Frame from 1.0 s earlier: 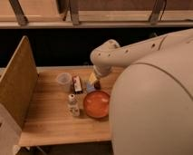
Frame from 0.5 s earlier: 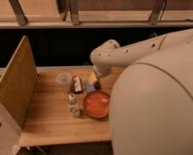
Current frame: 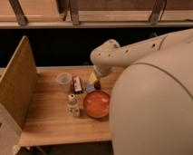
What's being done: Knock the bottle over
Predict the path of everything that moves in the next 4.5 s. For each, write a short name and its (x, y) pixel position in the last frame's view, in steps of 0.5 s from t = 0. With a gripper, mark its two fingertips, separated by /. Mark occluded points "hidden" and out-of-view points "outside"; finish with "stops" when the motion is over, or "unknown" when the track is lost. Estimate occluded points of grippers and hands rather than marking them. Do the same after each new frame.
robot's right gripper: (93, 84)/(109, 73) (93, 84)/(109, 73) (98, 81)/(104, 77) (95, 91)/(96, 90) (88, 103)/(89, 102) (87, 109)/(88, 108) (79, 116)/(80, 114) (75, 118)/(76, 117) (77, 99)/(78, 98) (87, 91)/(88, 90)

